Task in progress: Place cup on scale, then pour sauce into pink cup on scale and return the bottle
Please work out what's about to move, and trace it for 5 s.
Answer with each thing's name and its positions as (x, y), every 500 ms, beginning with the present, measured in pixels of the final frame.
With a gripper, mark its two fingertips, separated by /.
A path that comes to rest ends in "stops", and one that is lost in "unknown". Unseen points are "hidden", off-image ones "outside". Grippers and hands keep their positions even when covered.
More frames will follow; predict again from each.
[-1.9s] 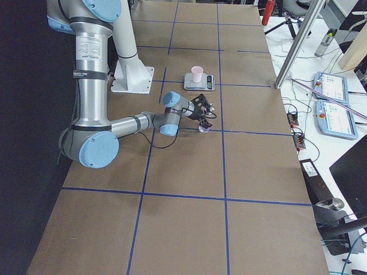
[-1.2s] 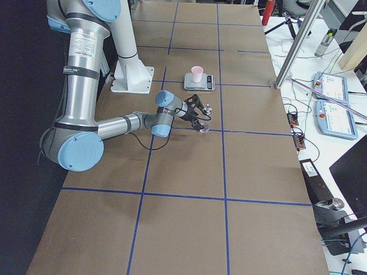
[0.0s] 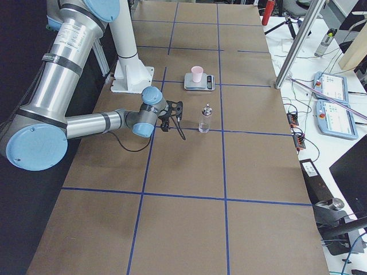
robot's right gripper: (172, 113)/(170, 128) (163, 104)/(159, 119) (170, 91)/(166, 107) (189, 82)/(183, 99) (214, 90)/(208, 107) (233, 119)/(230, 138) (228, 149)/(229, 169) (209, 169)/(215, 189) (203, 175)/(209, 195) (203, 177)/(209, 197) (205, 173)/(208, 194)

